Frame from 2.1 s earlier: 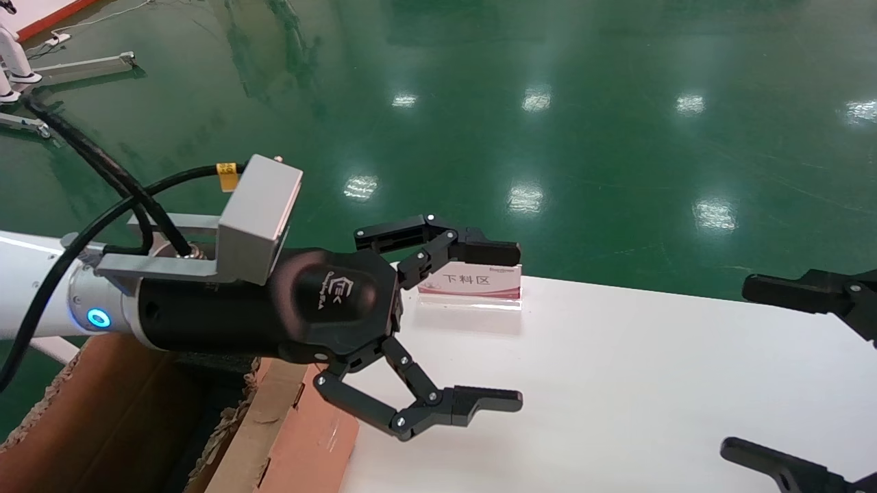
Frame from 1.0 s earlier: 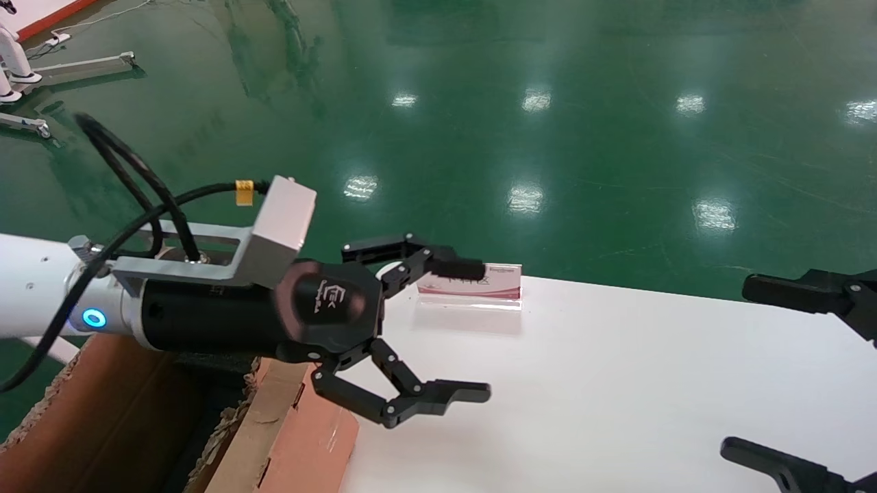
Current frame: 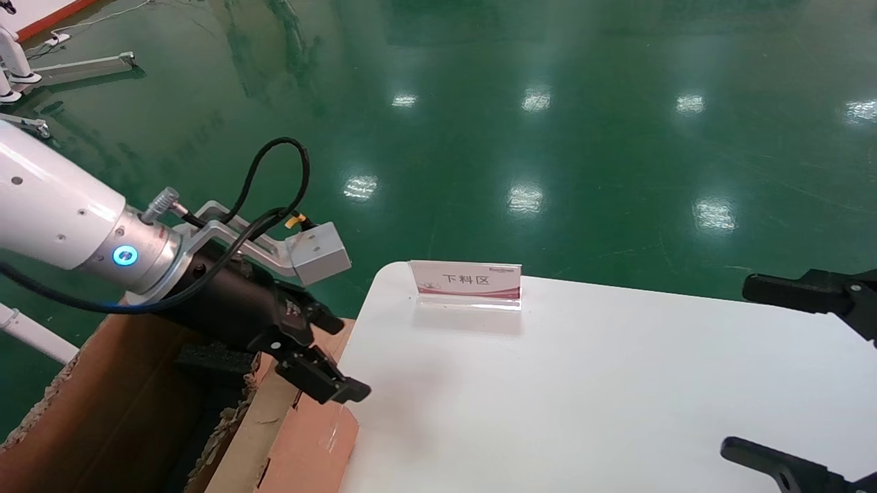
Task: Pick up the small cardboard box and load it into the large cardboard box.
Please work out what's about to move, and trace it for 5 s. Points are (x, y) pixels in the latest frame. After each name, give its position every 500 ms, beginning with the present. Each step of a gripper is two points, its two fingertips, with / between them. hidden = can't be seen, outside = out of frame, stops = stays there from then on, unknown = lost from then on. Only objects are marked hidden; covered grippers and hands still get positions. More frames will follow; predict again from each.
small cardboard box: (279, 446) (279, 446) (279, 446) (279, 446) (279, 446) (279, 446) (279, 446) (279, 444) (279, 436) (287, 396) (297, 262)
robot's left gripper: (366, 394)/(353, 337) (328, 385)/(305, 336) (307, 411)/(279, 363) (288, 446)/(258, 398) (275, 468)/(242, 421) (281, 469)/(249, 424) (285, 467)/(253, 422) (285, 466)/(257, 425) (282, 460)/(264, 433) (296, 390)/(286, 376) (292, 255)/(281, 241)
robot's right gripper: (731, 449)/(746, 284) (731, 449)/(746, 284) (731, 449)/(746, 284) (731, 449)/(746, 284) (731, 449)/(746, 284) (731, 449)/(746, 284) (731, 449)/(746, 284) (728, 443)/(743, 286) (713, 416)/(726, 300) (701, 379)/(708, 324) (700, 355)/(702, 344)

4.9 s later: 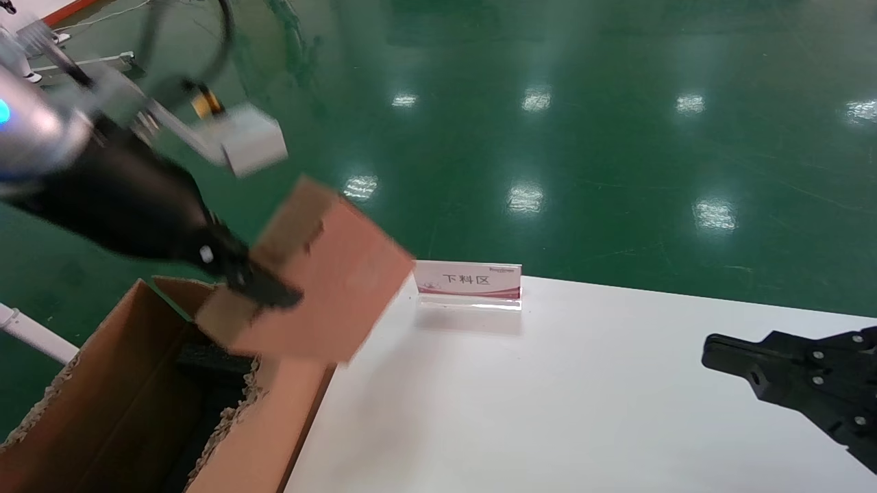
small cardboard box: (304, 273) (269, 218) (180, 264) (65, 332) (40, 368) (52, 403) (73, 426) (90, 445) (84, 437) (79, 428) (78, 423)
robot's left gripper: (297, 280)/(286, 267) (257, 204)/(244, 191) (206, 287)/(192, 275) (48, 356)/(28, 343) (2, 380)/outside (17, 416)/(1, 408) (36, 445)/(22, 439) (54, 464)/(41, 458) (61, 458)/(48, 452) (62, 439)/(48, 433) (62, 438)/(48, 432)
robot's right gripper: (700, 358)/(702, 341) (700, 353)/(701, 346) (700, 359)/(703, 341) (703, 386)/(711, 319) (719, 428)/(733, 293) (730, 447)/(746, 284) stops

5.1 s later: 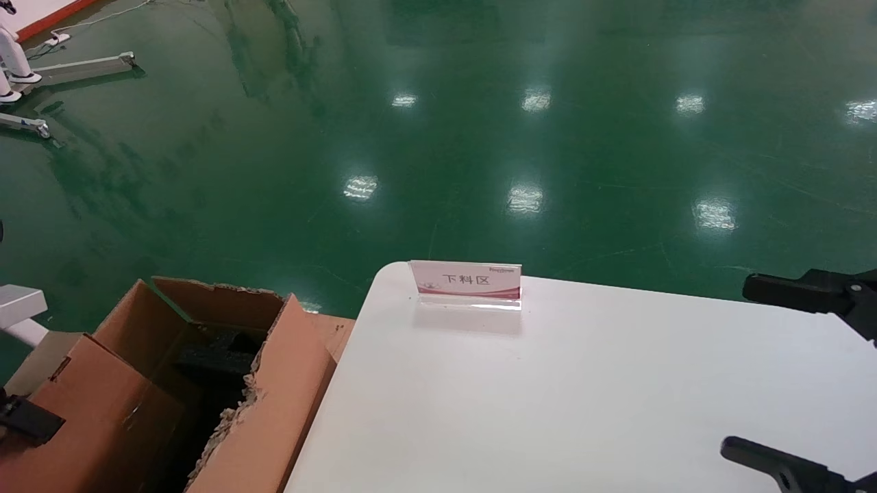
small cardboard box: (78, 422) (82, 408) (82, 394) (90, 404) (95, 412) (93, 418) (93, 422) (92, 426) (126, 449) (162, 466) (163, 466)
robot's left gripper: (62, 437)/(49, 431) (67, 417)/(57, 412) (73, 401)/(63, 397) (81, 408)/(72, 403) (88, 416)/(79, 411) (81, 423)/(72, 418) (81, 427)/(72, 422) (81, 428)/(70, 422) (86, 430)/(63, 418) (107, 419)/(75, 395) (148, 386)/(130, 345)

